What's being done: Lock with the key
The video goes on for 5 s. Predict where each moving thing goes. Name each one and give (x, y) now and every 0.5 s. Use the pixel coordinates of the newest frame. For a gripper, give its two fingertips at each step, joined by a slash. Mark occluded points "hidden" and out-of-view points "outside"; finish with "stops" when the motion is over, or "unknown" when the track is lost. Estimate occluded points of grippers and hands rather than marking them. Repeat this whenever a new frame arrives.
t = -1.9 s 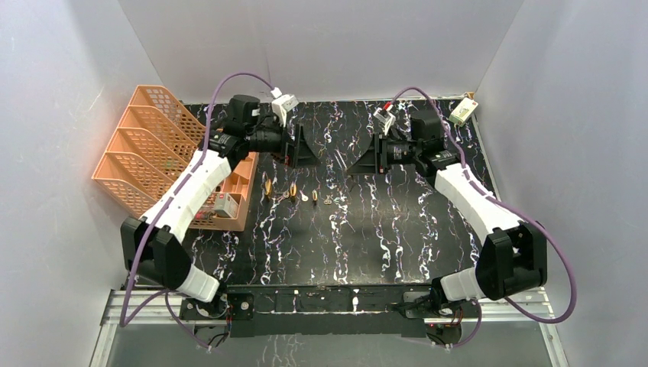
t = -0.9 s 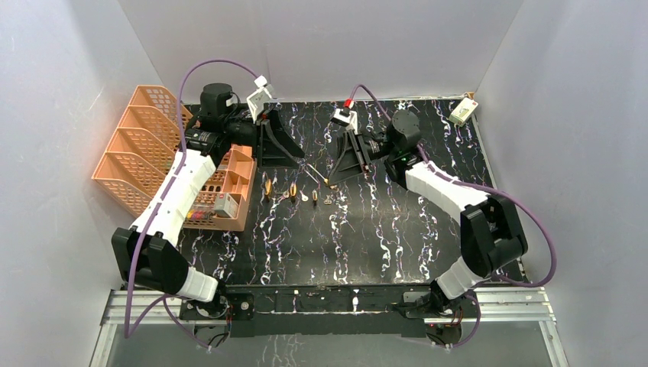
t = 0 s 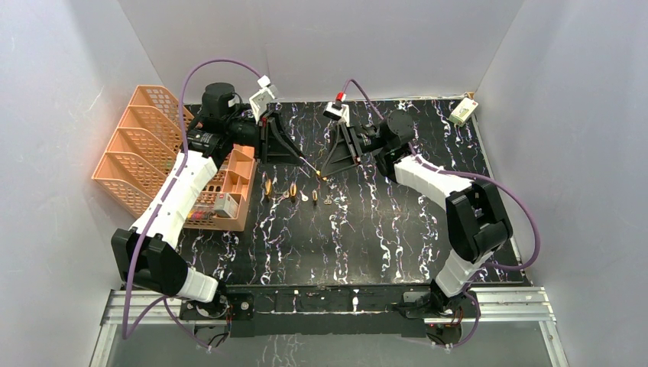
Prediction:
brass long-shackle padlock with key: (313, 169) (312, 166) (313, 166) (314, 165) (316, 140) (313, 119) stops
robot's left gripper: (305, 159)/(304, 163) (306, 161)/(304, 165) (306, 160)/(305, 163) (305, 160)/(305, 160) (305, 134)/(305, 135) (301, 114)/(301, 115) stops
robot's right gripper: (319, 174)/(317, 175) (319, 171)/(316, 173) (319, 171)/(316, 173) (323, 170)/(316, 173) (330, 123)/(334, 116) (316, 134)/(330, 111) (316, 134)/(322, 105) (316, 133)/(319, 107) (316, 127)/(318, 111) (316, 119)/(316, 118) (317, 126)/(317, 112)

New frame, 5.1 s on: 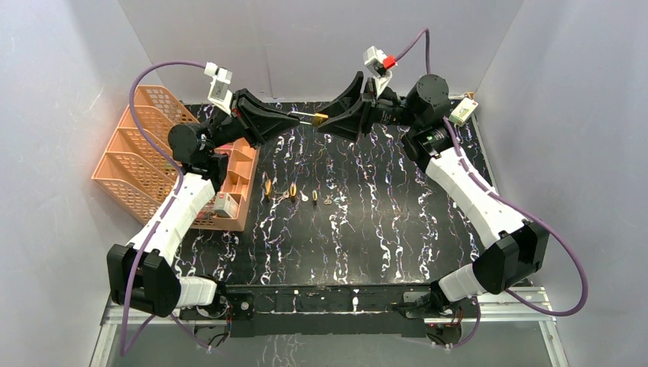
brass long-shackle padlock with key: (311, 119) (310, 119) (321, 120) (318, 120) (312, 119) (309, 117) (306, 113) (305, 108) (305, 106) (306, 109) (308, 113)
robot's left gripper: (299, 118)/(299, 119) (299, 117)/(299, 119) (290, 104)/(289, 124) (294, 110)/(293, 122) (294, 113)/(293, 120) (294, 117)/(294, 117) (292, 116)/(292, 117) (292, 113)/(292, 114) (293, 107)/(293, 108) (295, 108)/(295, 109) (299, 115)/(299, 116)
robot's right gripper: (317, 127)/(317, 112) (318, 119)/(318, 118) (328, 119)/(328, 119) (327, 118)/(327, 118) (321, 116)/(321, 116) (320, 114)/(320, 114) (316, 114)/(316, 114) (313, 110)/(313, 110) (312, 105)/(312, 105) (312, 107)/(312, 107) (313, 110)/(313, 110)

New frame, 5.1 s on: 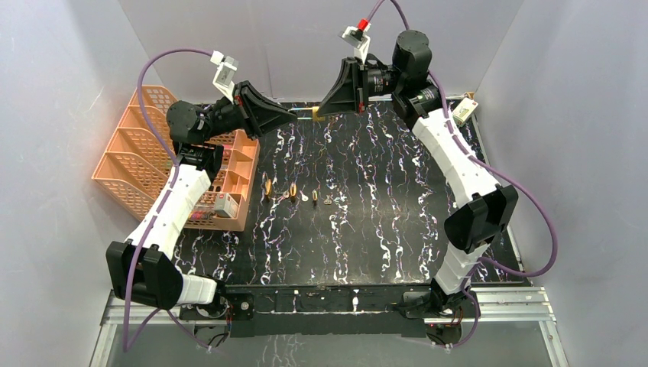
robot's left gripper: (300, 117)/(300, 118) (300, 117)/(300, 118) (302, 119)/(302, 120) (302, 118)/(302, 119) (308, 119)/(308, 121) (305, 116)/(305, 117) (302, 115)/(301, 116) (301, 115)/(300, 116) (300, 115)/(300, 116) (300, 116)/(300, 117) (284, 114)/(284, 115)
robot's right gripper: (313, 113)/(313, 112) (313, 110)/(313, 110) (309, 109)/(309, 109) (309, 110)/(309, 110) (312, 123)/(315, 108) (347, 113)/(350, 99) (345, 116)/(347, 100) (339, 119)/(340, 105) (326, 120)/(325, 107) (323, 112)/(323, 112) (363, 109)/(363, 109)

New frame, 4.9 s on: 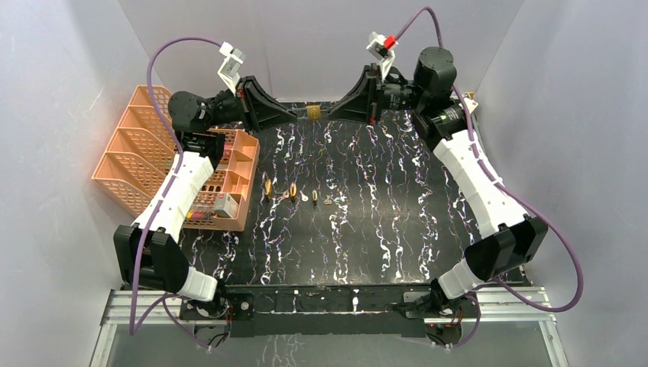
brass long-shackle padlock with key: (307, 113) (313, 105) hidden hidden hidden hidden (336, 196) stops
robot's left gripper: (297, 115)/(297, 116) (291, 108)/(292, 109) (349, 148)/(350, 148) (336, 178)/(337, 178) (335, 194)/(336, 194) (336, 194)/(338, 195) (334, 198)/(336, 198) (333, 197)/(335, 197) (329, 196)/(338, 197) (315, 168)/(337, 168) (253, 138)/(284, 135)
robot's right gripper: (329, 112)/(329, 112) (369, 113)/(369, 113) (384, 152)/(385, 152) (369, 183)/(369, 183) (356, 188)/(357, 188) (351, 190)/(351, 190) (349, 192)/(349, 192) (349, 196)/(351, 196) (345, 197)/(355, 200) (350, 183)/(374, 188) (361, 169)/(387, 171)

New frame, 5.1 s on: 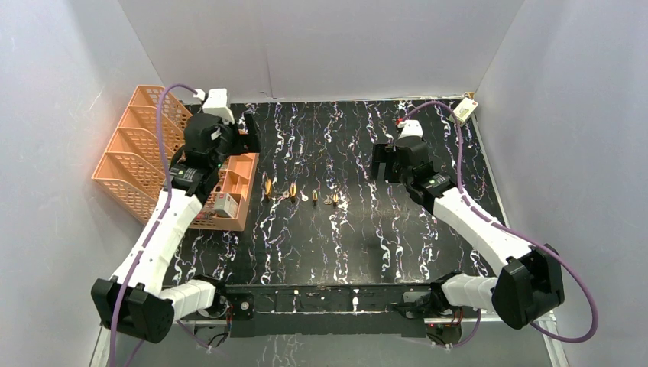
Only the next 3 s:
robot's left gripper: (227, 132)/(260, 131) (224, 128)/(256, 130) (226, 128)/(258, 131) (228, 126)/(259, 130) (230, 124)/(261, 128) (229, 114)/(260, 121) (232, 115)/(262, 121)
robot's right gripper: (371, 166)/(399, 167) (378, 163)/(407, 162) (379, 162)/(409, 162) (381, 157)/(412, 156) (385, 151)/(416, 151) (388, 130)/(420, 136) (381, 140)/(412, 143)

